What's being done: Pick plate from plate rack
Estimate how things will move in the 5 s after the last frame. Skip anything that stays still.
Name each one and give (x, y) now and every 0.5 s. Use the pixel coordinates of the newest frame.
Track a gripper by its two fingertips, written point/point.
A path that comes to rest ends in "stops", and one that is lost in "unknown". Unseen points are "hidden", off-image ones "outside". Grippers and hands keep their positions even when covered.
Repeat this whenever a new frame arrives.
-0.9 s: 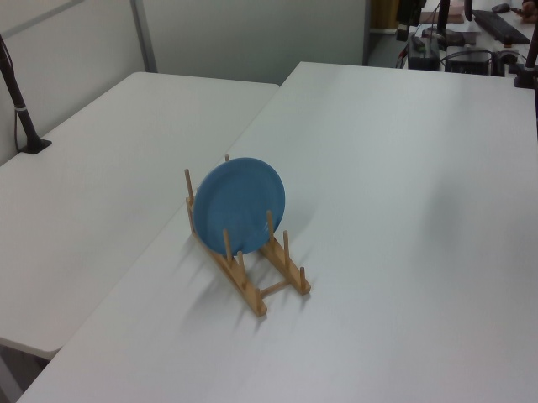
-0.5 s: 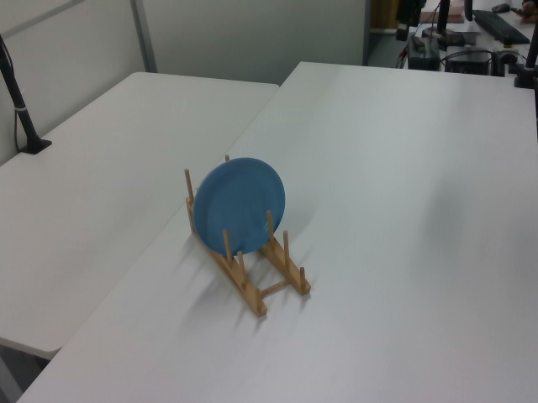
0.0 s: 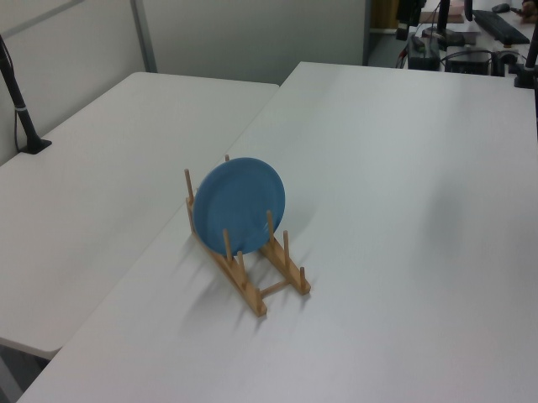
blue plate: (239, 207) (239, 207) (239, 207) (239, 207) (239, 207) (239, 207) (239, 207) (235, 203) (230, 193) (242, 180) (304, 215)
gripper: (413, 27)/(402, 40) (411, 29)/(401, 41) (375, 46)/(375, 62) (329, 68)/(324, 85) (287, 122)/(271, 145) (277, 153)/(260, 176) (271, 163)/(259, 178) (265, 165)/(260, 171) (261, 158)/(258, 162) (259, 124)/(256, 127) (306, 104)/(304, 106)

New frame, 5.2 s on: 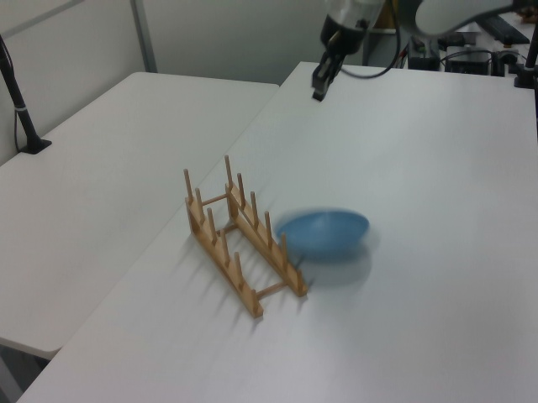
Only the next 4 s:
blue plate: (322, 234) (351, 252) (340, 253) (344, 256) stops
gripper: (321, 96)/(319, 98) (349, 109)/(347, 113) (360, 125)/(354, 147) (369, 154)/(364, 181) (371, 153)/(362, 178) (378, 116)/(365, 137) (390, 65)/(373, 82) (408, 31)/(399, 43) (403, 39)/(395, 51)

